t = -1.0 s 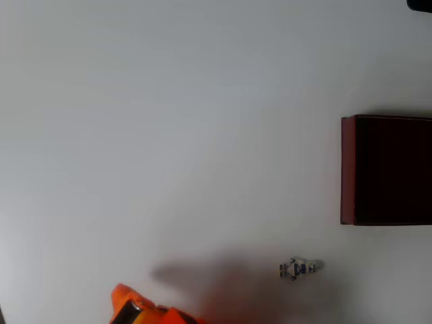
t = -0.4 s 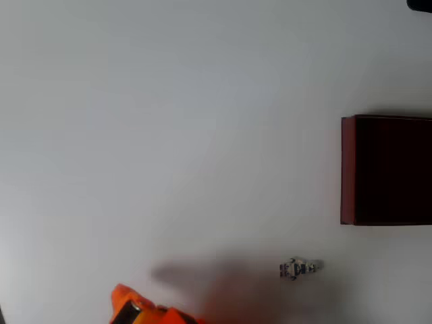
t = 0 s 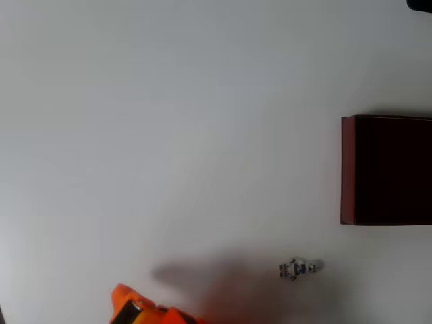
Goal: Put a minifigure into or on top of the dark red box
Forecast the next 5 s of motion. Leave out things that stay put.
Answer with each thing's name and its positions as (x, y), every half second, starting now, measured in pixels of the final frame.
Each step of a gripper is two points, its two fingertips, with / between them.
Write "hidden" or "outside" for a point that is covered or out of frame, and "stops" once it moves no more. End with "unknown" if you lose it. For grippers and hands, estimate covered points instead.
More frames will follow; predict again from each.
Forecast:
gripper: (124, 288)/(124, 288) (139, 253)/(128, 242) (240, 211)/(227, 182) (314, 237)/(318, 198) (316, 269)/(325, 224) (316, 284)/(331, 240) (307, 288)/(324, 247) (306, 286)/(323, 248) (304, 283)/(319, 250) (298, 280)/(302, 271) (295, 278)/(297, 273)

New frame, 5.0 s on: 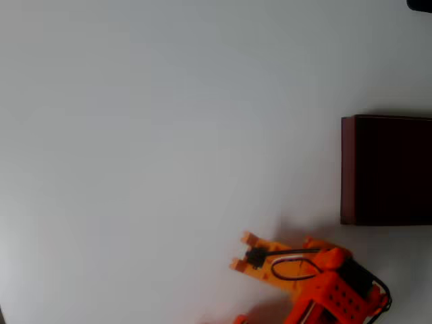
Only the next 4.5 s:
gripper: (295, 278)/(297, 273) (290, 256)/(294, 228) (277, 262)/(279, 236) (273, 266)/(273, 260) (282, 256)/(283, 250) (349, 251)/(352, 245) (418, 203)/(422, 197) (370, 175)/(376, 155) (167, 204)/(166, 202) (146, 267)/(146, 267)

